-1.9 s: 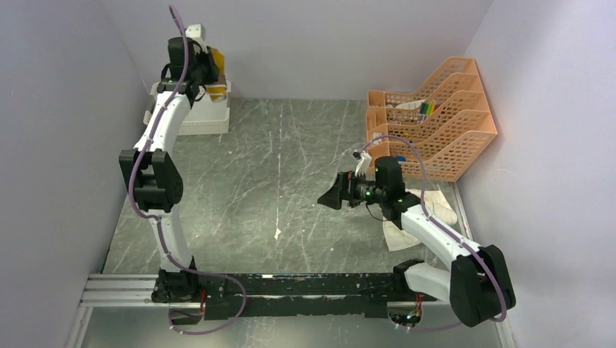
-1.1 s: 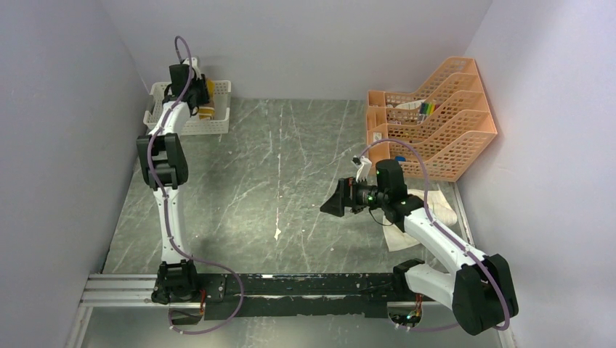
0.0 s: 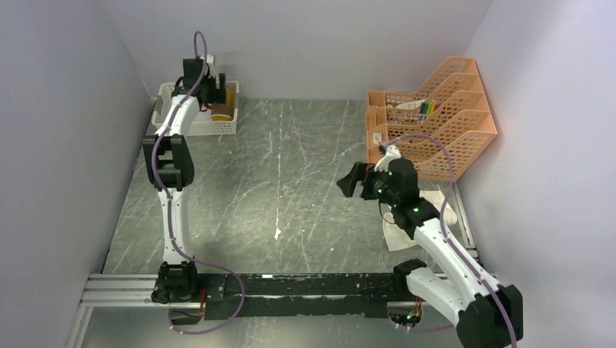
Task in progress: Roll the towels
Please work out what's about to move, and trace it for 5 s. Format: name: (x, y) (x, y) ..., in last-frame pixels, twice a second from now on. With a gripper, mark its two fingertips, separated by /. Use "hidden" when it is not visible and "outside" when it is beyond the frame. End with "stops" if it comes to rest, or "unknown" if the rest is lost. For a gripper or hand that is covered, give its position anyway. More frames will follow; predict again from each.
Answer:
cream towel: (418, 219) (418, 219) (418, 219) (381, 204) (249, 141) (283, 163) (287, 178) (287, 178) (287, 178) (290, 177) (292, 176)
robot's left gripper: (204, 96)/(224, 97) (189, 59)/(216, 61) (206, 130)/(230, 132) (201, 149)/(226, 151) (145, 113)/(175, 107) (173, 145)/(196, 138) (221, 190)/(241, 185) (224, 198)/(243, 193) (239, 184)/(258, 181) (269, 173)/(287, 173) (272, 173)/(288, 173)
robot's right gripper: (338, 182)/(362, 182) (384, 173)/(409, 188) (384, 189)/(400, 199) (355, 180)/(356, 181) (259, 85)/(261, 85) (333, 163)/(362, 163) (321, 183)/(344, 172) (329, 198)/(346, 186) (342, 191)/(343, 191) (347, 156)/(348, 155) (344, 157)/(346, 157)

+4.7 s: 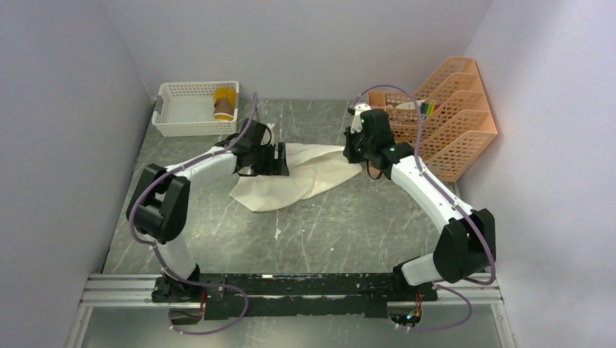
cream towel: (292, 176) (292, 176) (294, 173) (279, 143) (259, 132) (211, 132) (231, 164) (272, 176) (277, 177) stops
robot's left gripper: (272, 174)/(289, 174) (275, 172)/(287, 173) (276, 164)/(276, 164) (215, 104)/(215, 104) (208, 105)/(208, 105) (136, 82)/(136, 82) (232, 113)/(232, 113) (212, 96)/(233, 105) (222, 178)/(240, 181) (223, 193)/(238, 197) (221, 192)/(239, 202)
robot's right gripper: (345, 153)/(347, 153) (344, 157)/(345, 157) (354, 147)/(356, 147) (357, 117)/(358, 117) (359, 109)/(360, 109) (277, 119)/(278, 119) (330, 142)/(331, 142) (344, 167)/(352, 170) (322, 135)/(342, 133) (310, 159)/(328, 152) (312, 159)/(330, 152)

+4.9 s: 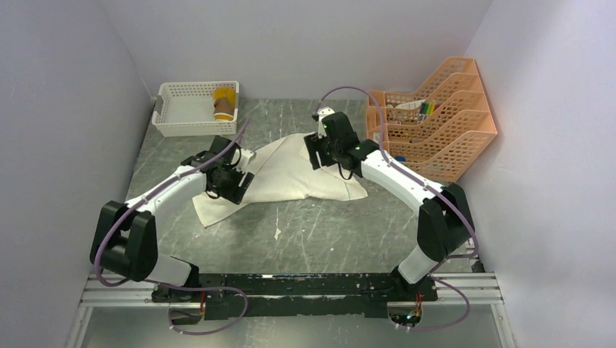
cream towel: (277, 177) (277, 177) (277, 177) (277, 177) (277, 177) (277, 177) (277, 177) (277, 177) (277, 177) (277, 177) (272, 147)
robot's left gripper: (223, 191)/(240, 200) (220, 190)/(235, 201) (222, 189)/(234, 197) (227, 193)/(227, 193) (225, 189)/(225, 189) (224, 186)/(224, 186) (224, 186)/(224, 186) (225, 186)/(225, 186) (225, 186)/(225, 186) (224, 185)/(224, 185) (186, 131)/(186, 131)
robot's right gripper: (312, 160)/(330, 153) (315, 162)/(333, 154) (320, 161)/(338, 154) (320, 163)/(338, 156) (311, 155)/(328, 147) (291, 152)/(304, 143) (297, 152)/(306, 146) (304, 154)/(313, 148) (300, 151)/(307, 146) (305, 150)/(306, 150) (349, 100)/(350, 100)

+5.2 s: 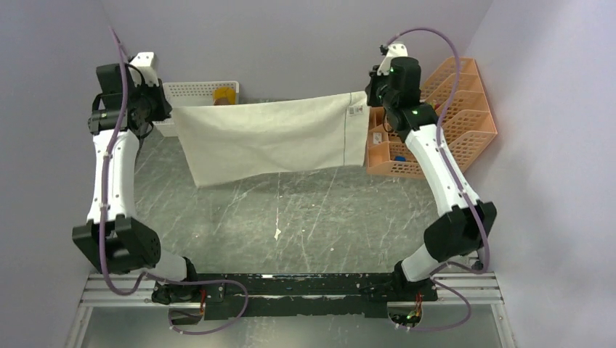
cream towel: (270, 137) (272, 140) (267, 204) (269, 210) (268, 174) (264, 136) (260, 125) (264, 180) (270, 176) (269, 158) (271, 167)
robot's left gripper: (171, 108)/(171, 108) (165, 126)/(165, 126) (170, 156)/(170, 156) (194, 161)/(194, 161) (188, 144)/(188, 144) (161, 90)/(161, 90) (132, 106)/(132, 106) (147, 128)/(147, 128) (185, 141)/(185, 141) (187, 122)/(187, 122) (194, 151)/(194, 151)
robot's right gripper: (367, 89)/(369, 89) (369, 118)/(371, 118) (355, 146)/(357, 145) (336, 141)/(338, 141) (343, 125)/(345, 125) (360, 86)/(361, 86) (398, 96)/(399, 96) (370, 118)/(372, 118) (343, 111)/(344, 111) (342, 106)/(344, 106) (349, 135)/(350, 135)

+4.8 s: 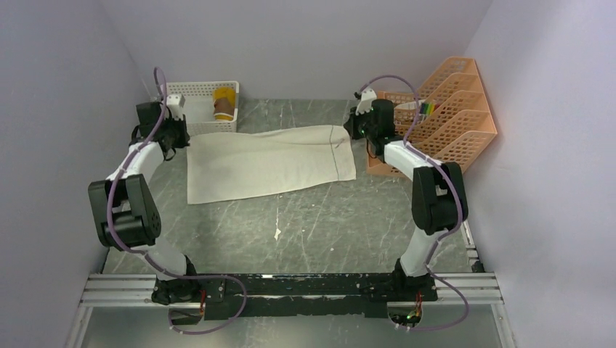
cream towel: (269, 163) (273, 175) (273, 176) (269, 164) (269, 162) (270, 169) (271, 174) stops
robot's left gripper: (190, 138)/(190, 138) (198, 185)/(198, 185) (190, 181)/(190, 181) (182, 139)/(182, 139) (180, 132)/(180, 132) (188, 164)/(188, 164) (190, 180)/(190, 180) (187, 191)/(187, 191) (183, 189)/(183, 189) (174, 199)/(193, 183) (182, 182)/(198, 172)
robot's right gripper: (346, 125)/(347, 125) (361, 155)/(363, 155) (365, 157)/(366, 157) (356, 122)/(357, 122) (336, 113)/(337, 112) (335, 145)/(336, 144) (347, 158)/(348, 157) (356, 163)/(357, 162) (358, 166)/(359, 165) (350, 174)/(371, 156) (340, 111)/(367, 108)

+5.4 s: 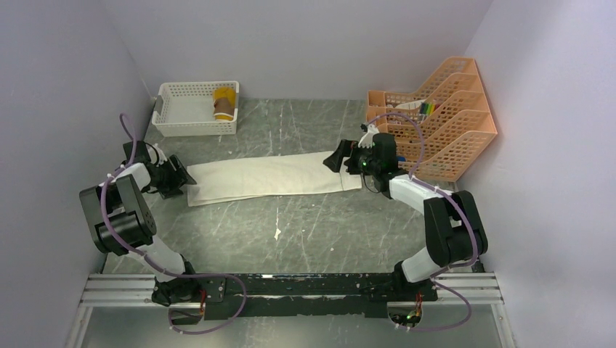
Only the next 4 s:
cream towel: (274, 177) (274, 177) (274, 177) (239, 181) (257, 179) (273, 177) (280, 177) stops
robot's left gripper: (182, 192)/(195, 183) (189, 188)/(197, 181) (195, 187)/(195, 187) (155, 186)/(155, 186) (220, 170)/(220, 170) (277, 171)/(277, 171) (299, 166)/(299, 166) (312, 165)/(312, 165) (314, 163)/(315, 162)
robot's right gripper: (324, 161)/(344, 162) (321, 157)/(338, 156) (319, 159)/(335, 157) (308, 168)/(324, 164) (311, 165)/(329, 160) (313, 164)/(332, 158) (317, 163)/(337, 157) stops

